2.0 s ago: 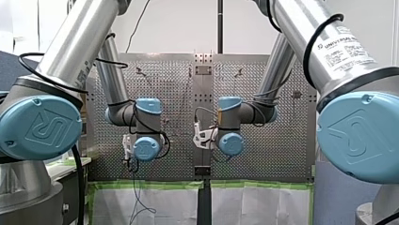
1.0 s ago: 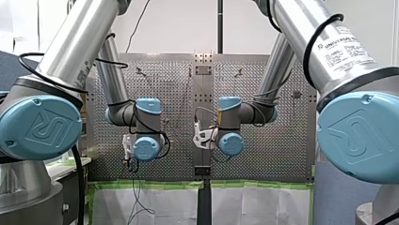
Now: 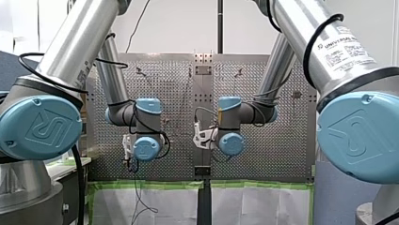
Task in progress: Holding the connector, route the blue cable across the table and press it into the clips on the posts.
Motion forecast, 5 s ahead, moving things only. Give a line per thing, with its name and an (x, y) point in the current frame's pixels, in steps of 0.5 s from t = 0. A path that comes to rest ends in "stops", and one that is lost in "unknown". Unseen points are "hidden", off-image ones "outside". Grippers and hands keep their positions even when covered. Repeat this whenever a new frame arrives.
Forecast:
thin blue cable with connector: (136, 177) (137, 177) (137, 177) (136, 177) (135, 177) (134, 177) (133, 177) (132, 177) (130, 175) (127, 165) (124, 156)
robot's left gripper: (162, 136) (162, 136) (162, 136) (162, 136) (162, 136) (162, 136) (162, 136) (161, 137) (161, 137) (157, 129) (146, 111)
robot's right gripper: (213, 134) (213, 134) (213, 134) (213, 134) (213, 134) (211, 136) (209, 151) (209, 151) (209, 151) (202, 129) (192, 101)

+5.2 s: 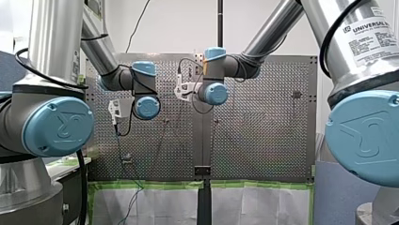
thin blue cable with connector: (122, 152) (120, 146) (119, 139) (116, 134) (116, 135) (117, 136) (118, 135) (118, 134) stops
robot's left gripper: (141, 102) (136, 83) (133, 71) (130, 67) (131, 69) (128, 72) (128, 71) (127, 69) (126, 74) (125, 76) (125, 78)
robot's right gripper: (190, 91) (183, 90) (180, 77) (175, 80) (173, 74) (171, 80) (171, 81) (172, 77) (173, 73) (177, 70) (176, 67)

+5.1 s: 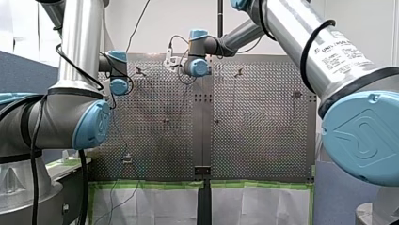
robot's left gripper: (124, 79) (121, 85) (126, 85) (127, 77) (130, 71) (140, 72) (147, 70) (150, 71) (151, 75) (150, 76) (148, 86)
robot's right gripper: (176, 67) (174, 76) (174, 81) (174, 82) (175, 82) (176, 82) (177, 82) (177, 82) (177, 82) (177, 83) (178, 90)

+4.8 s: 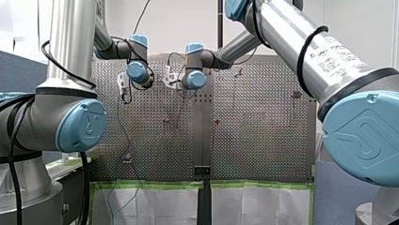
thin blue cable with connector: (124, 132) (126, 130) (125, 128) (124, 123) (126, 118) (128, 115) (129, 113) stops
robot's left gripper: (149, 82) (147, 92) (148, 103) (149, 115) (152, 121) (153, 121) (154, 119) (152, 116) (153, 119) (153, 124) (156, 117)
robot's right gripper: (177, 85) (179, 95) (182, 107) (186, 116) (190, 119) (195, 122) (198, 119) stops

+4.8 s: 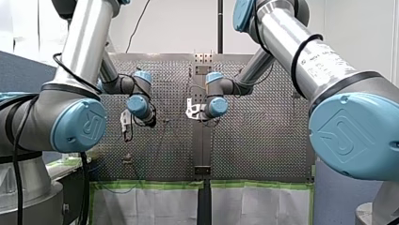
thin blue cable with connector: (130, 112) (132, 112) (133, 112) (134, 112) (134, 112) (134, 112) (135, 111) (137, 109) (141, 105) (145, 104) (148, 104)
robot's left gripper: (154, 120) (160, 115) (171, 114) (177, 119) (178, 118) (177, 122) (176, 122) (177, 113) (177, 97) (176, 77) (180, 71)
robot's right gripper: (200, 118) (200, 118) (200, 117) (200, 117) (201, 117) (202, 117) (202, 117) (203, 104) (206, 90) (209, 73) (212, 61)

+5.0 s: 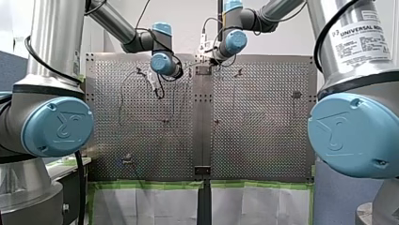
thin blue cable with connector: (148, 104) (148, 106) (152, 106) (155, 107) (157, 108) stops
robot's left gripper: (180, 71) (180, 68) (180, 75) (177, 73) (178, 74) (177, 78) (182, 78) (188, 69) (201, 59) (204, 67) (205, 67)
robot's right gripper: (212, 61) (213, 69) (217, 71) (221, 71) (225, 70) stops

